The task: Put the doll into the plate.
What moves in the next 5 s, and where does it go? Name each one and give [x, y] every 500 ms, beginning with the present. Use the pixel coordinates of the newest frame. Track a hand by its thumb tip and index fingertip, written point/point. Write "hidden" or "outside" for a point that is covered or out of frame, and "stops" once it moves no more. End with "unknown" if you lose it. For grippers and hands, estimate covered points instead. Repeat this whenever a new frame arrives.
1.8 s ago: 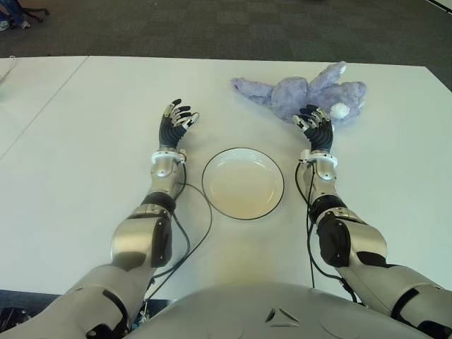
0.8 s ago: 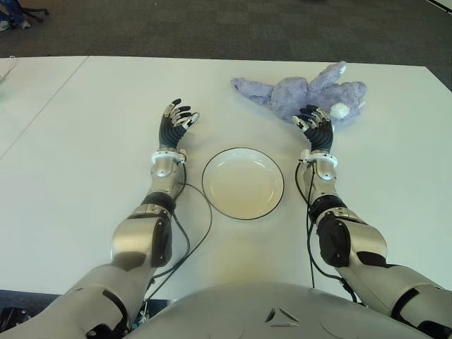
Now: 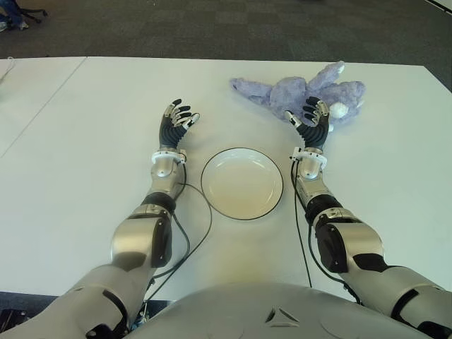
purple plush bunny: [311, 97] [311, 97] [311, 97] [311, 97] [311, 97] [311, 97] [313, 97] [315, 97] [323, 100] [330, 101] [334, 102]
left robot hand: [198, 114]/[180, 100] [198, 114]/[180, 100] [201, 115]/[183, 101] [202, 114]/[184, 100] [203, 114]/[185, 100] [204, 113]/[186, 99] [207, 113]/[188, 99] [209, 112]/[191, 99] [211, 112]/[193, 100] stops
right robot hand: [286, 112]/[310, 98] [289, 102]/[316, 83] [288, 100]/[317, 78] [293, 96]/[321, 72] [299, 91]/[324, 66] [304, 86]/[328, 61] [308, 94]/[329, 66] [313, 101]/[329, 72] [326, 105]/[341, 76] [337, 105]/[353, 76] [344, 103]/[359, 75]

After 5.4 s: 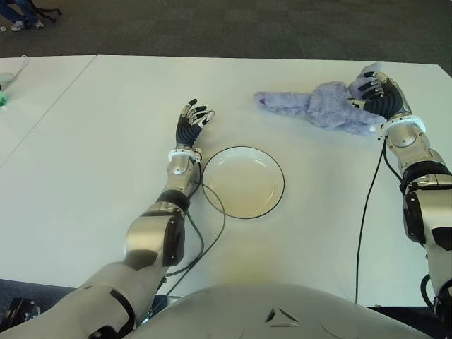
right robot hand: [349, 101]/[364, 74] [344, 103]/[358, 72] [297, 139]/[300, 93] [280, 202]/[260, 150] [281, 222]/[254, 166] [290, 201]/[267, 149] [301, 172]/[288, 122] [326, 111]/[334, 58] [347, 58]/[375, 6] [349, 52]/[381, 8] [334, 88]/[352, 44]

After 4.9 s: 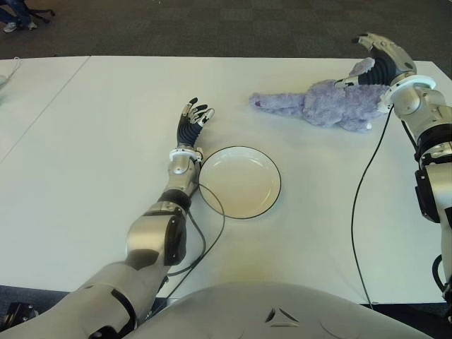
right robot hand: [335, 85]/[355, 39] [330, 102]/[339, 62] [324, 115]/[326, 79] [316, 120]/[320, 86] [315, 121]/[322, 90] [315, 121]/[323, 92] [315, 118]/[323, 91] [316, 114]/[323, 90] [318, 105]/[316, 87] [317, 96]/[312, 81] [318, 90]/[312, 77]

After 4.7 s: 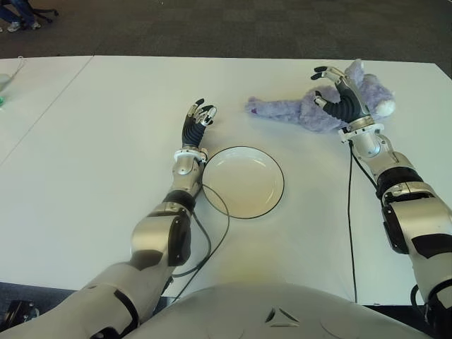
purple plush bunny: [333, 104] [333, 104] [333, 104] [334, 104] [335, 105] [337, 106] [339, 106] [341, 109] [339, 114] [329, 125] [320, 139]
right robot hand: [316, 93]/[311, 78] [319, 88]/[312, 76] [321, 87]/[313, 78] [316, 94]/[320, 76] [313, 102]/[326, 76] [314, 106]/[328, 79] [315, 110]/[330, 82] [314, 118]/[331, 90] [313, 128]/[326, 97] [312, 146]/[314, 109] [313, 166]/[302, 125]

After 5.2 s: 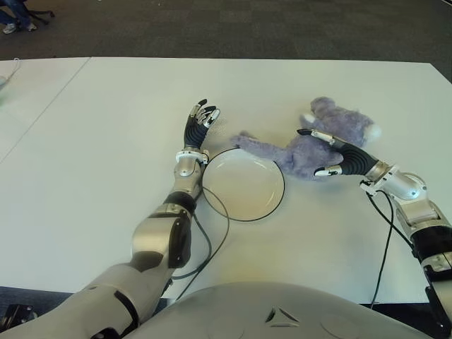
purple plush bunny: [317, 143] [317, 145] [318, 148] [316, 148] [309, 141] [302, 133] [297, 127] [297, 127] [298, 128] [299, 129] [304, 134]
right robot hand: [314, 173]/[297, 131] [315, 177]/[297, 135] [316, 180]/[296, 138] [304, 167]/[295, 146] [289, 155]/[284, 132] [274, 144]/[274, 117] [262, 135]/[266, 106] [263, 136]/[266, 108] [265, 136]/[267, 110] [267, 139]/[268, 113] [273, 147]/[271, 122]

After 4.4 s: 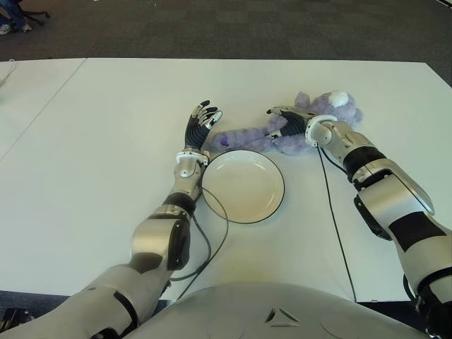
purple plush bunny: [298, 128] [303, 133] [308, 139] [311, 143] [305, 142] [299, 140] [296, 131] [303, 116] [309, 112] [310, 107] [290, 92]
right robot hand: [266, 137]/[268, 112] [272, 146]/[270, 121] [278, 154]/[273, 130] [282, 161]/[274, 137] [276, 158]/[269, 135] [270, 156]/[265, 133] [267, 145]/[262, 122] [272, 129]/[269, 106] [279, 123]/[276, 100] [280, 117]/[278, 94] [264, 106]/[260, 78]

